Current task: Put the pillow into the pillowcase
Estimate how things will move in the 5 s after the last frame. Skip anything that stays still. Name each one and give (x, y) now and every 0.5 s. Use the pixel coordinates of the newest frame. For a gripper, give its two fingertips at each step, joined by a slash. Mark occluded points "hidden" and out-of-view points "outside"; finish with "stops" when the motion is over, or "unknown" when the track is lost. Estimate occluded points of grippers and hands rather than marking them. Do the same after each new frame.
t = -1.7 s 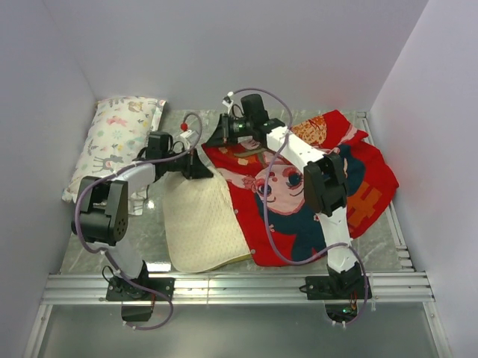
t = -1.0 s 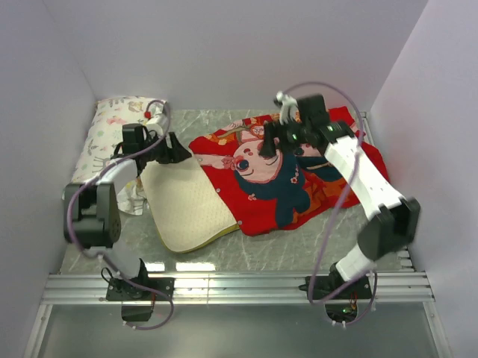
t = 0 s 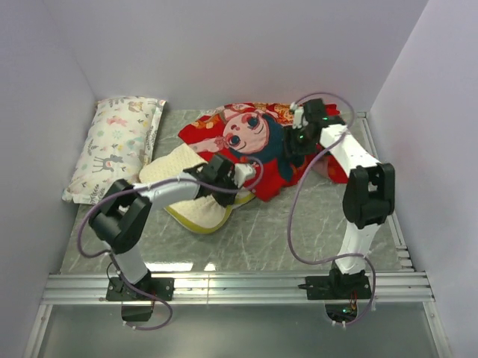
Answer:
white pillow with yellow edge: (223, 171) (228, 163) (229, 163) (232, 163) (242, 162) (251, 164) (254, 184) (243, 203) stops
red and pink printed pillowcase: (267, 145) (278, 142) (279, 142) (285, 146) (301, 150) (317, 140) (315, 165) (302, 183) (297, 182) stops
robot's left gripper: (233, 202)/(233, 203) (235, 188)/(235, 189) (235, 188)/(235, 188) (235, 187)/(236, 188) (248, 183)/(248, 182) (251, 163)/(251, 163) (250, 151)/(250, 151) (188, 152)/(198, 148) (206, 166)/(216, 170) (206, 170)/(216, 174) (206, 173)/(216, 177)
robot's right gripper: (283, 158)/(297, 156) (282, 200)/(290, 202) (272, 183)/(281, 188) (271, 192)/(271, 192) (249, 206)/(249, 206) (277, 156)/(277, 156) (285, 121)/(285, 121) (236, 148)/(253, 145) (330, 166)/(348, 160) (332, 184)/(348, 178) (332, 182)/(345, 179)

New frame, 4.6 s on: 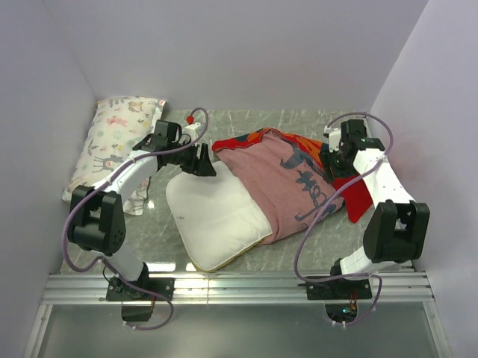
white pillow with yellow edge: (243, 203) (243, 203) (243, 203) (243, 203) (243, 203) (243, 203) (256, 196) (257, 195) (255, 195) (246, 180) (245, 171)
red and pink printed pillowcase: (296, 181) (298, 181) (298, 169) (296, 173) (296, 173) (297, 171) (302, 168) (290, 169) (289, 172) (278, 153) (275, 144)
robot's left gripper: (206, 170)/(216, 174) (206, 173)/(216, 177) (205, 176)/(214, 179) (182, 167)/(200, 172) (170, 194)/(189, 187) (174, 201)/(188, 191) (202, 189)/(202, 189) (200, 190)/(204, 185) (197, 181)/(214, 189) (223, 213)/(234, 233) (235, 215)/(246, 233)
robot's right gripper: (328, 181)/(343, 177) (337, 187)/(345, 185) (348, 108)/(348, 108) (296, 115)/(317, 106) (222, 153)/(236, 140) (230, 170)/(236, 165) (218, 170)/(218, 170) (198, 166)/(202, 163) (278, 180)/(295, 175) (274, 169)/(290, 166) (293, 179)/(310, 181)

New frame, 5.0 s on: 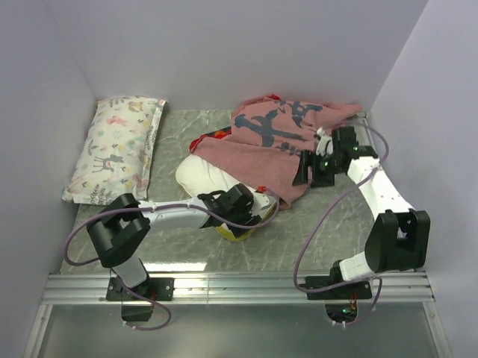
white pillow with yellow edge: (245, 171) (249, 166) (252, 158) (255, 150) (258, 154) (258, 166) (258, 171) (258, 175) stops
red and pink printed pillowcase: (275, 144) (276, 142) (283, 138) (294, 136) (295, 147) (288, 160) (286, 159) (287, 162) (285, 166) stops
robot's left gripper: (237, 216)/(246, 231) (242, 213)/(244, 215) (238, 189)/(241, 189) (249, 137)/(250, 136) (246, 180)/(249, 179) (190, 169)/(205, 171) (184, 182)/(198, 174) (199, 183)/(204, 180) (201, 185)/(202, 185) (201, 187)/(203, 187) (206, 174)/(207, 174)
robot's right gripper: (293, 184)/(309, 186) (287, 200)/(301, 203) (273, 185)/(273, 185) (235, 169)/(235, 169) (245, 200)/(246, 196) (253, 161)/(263, 154) (223, 175)/(235, 167) (210, 208)/(218, 202) (226, 121)/(241, 114) (209, 150)/(222, 143) (198, 147)/(198, 147)

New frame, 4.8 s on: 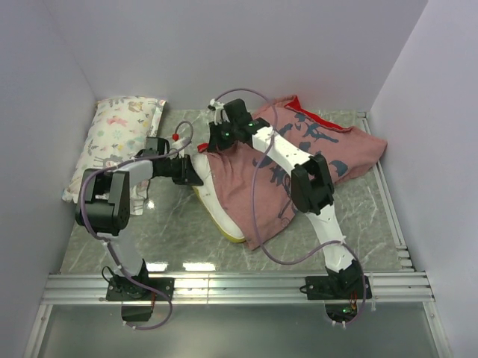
white pillow with yellow edge: (260, 179) (262, 177) (263, 176) (263, 170) (262, 167) (263, 167) (262, 164) (262, 162) (262, 165) stops
red and pink printed pillowcase: (285, 166) (283, 164) (280, 162) (279, 156) (279, 153) (280, 152) (279, 147) stops
robot's left gripper: (203, 183)/(204, 183) (210, 159)/(211, 159) (205, 192)/(212, 186) (184, 170)/(193, 176) (187, 161)/(196, 174) (204, 161)/(206, 168) (213, 179)/(213, 179) (215, 186)/(215, 186) stops
robot's right gripper: (207, 151)/(207, 151) (191, 139)/(191, 139) (223, 166)/(232, 167) (271, 199)/(283, 198) (291, 164)/(308, 162) (305, 215)/(320, 213) (274, 186)/(282, 186) (282, 196)/(294, 193) (290, 214)/(302, 196) (283, 213)/(296, 195) (276, 217)/(286, 197)

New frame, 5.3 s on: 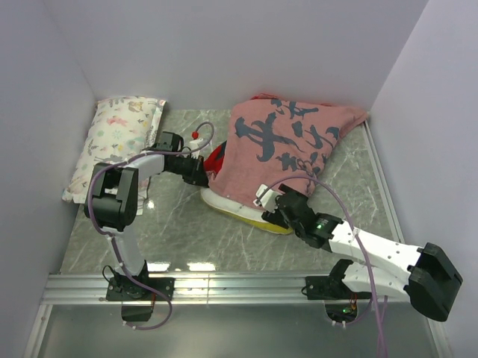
white pillow with yellow edge: (264, 166) (270, 162) (271, 165) (271, 162) (278, 154) (305, 165) (301, 175) (285, 171) (285, 171) (285, 171) (288, 165)
red and pink printed pillowcase: (278, 148) (282, 144) (282, 144) (282, 140) (286, 131) (299, 142) (296, 152) (291, 145) (291, 144) (292, 143) (297, 138)
robot's left gripper: (211, 186)/(211, 186) (208, 188)/(208, 188) (208, 188)/(208, 188) (210, 187)/(210, 187) (189, 121)/(189, 121) (169, 80)/(176, 84) (243, 170)/(257, 187) (256, 167)/(271, 183) (254, 157)/(270, 175) (250, 164)/(262, 176) (233, 133)/(233, 133)
robot's right gripper: (281, 210)/(291, 193) (296, 196)/(306, 186) (300, 196)/(310, 186) (311, 202)/(311, 202) (340, 127)/(340, 127) (374, 84)/(374, 84) (337, 110)/(337, 110) (328, 110)/(328, 110) (328, 113)/(328, 113) (330, 117)/(330, 117) (344, 151)/(346, 150)

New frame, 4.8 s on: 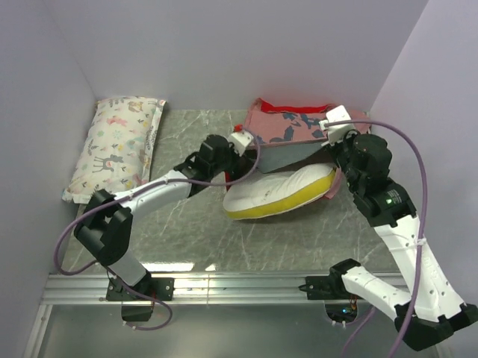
white pillow with yellow edge: (285, 170) (290, 162) (291, 164) (290, 124) (283, 108) (279, 112) (267, 122) (262, 135) (256, 146) (253, 153) (244, 157)
red and pink printed pillowcase: (294, 142) (298, 137) (297, 138) (289, 112) (279, 114) (274, 114) (265, 123) (263, 120) (257, 114) (255, 117) (246, 125)
robot's left gripper: (236, 154)/(237, 155) (235, 125)/(236, 126) (233, 126)/(234, 127) (213, 45)/(214, 46) (199, 38)/(200, 38) (184, 26)/(186, 26) (168, 16)/(170, 17) outside (146, 8)/(148, 9) outside/(129, 0) (172, 9)/(173, 10)
robot's right gripper: (342, 136)/(342, 136) (337, 162)/(350, 156) (348, 180)/(348, 180) (400, 68)/(400, 68) (394, 50)/(394, 50) (398, 37)/(398, 37) (390, 38)/(390, 38) (398, 2)/(398, 2) (391, 23)/(391, 23) (389, 53)/(389, 53) (351, 69)/(351, 69)

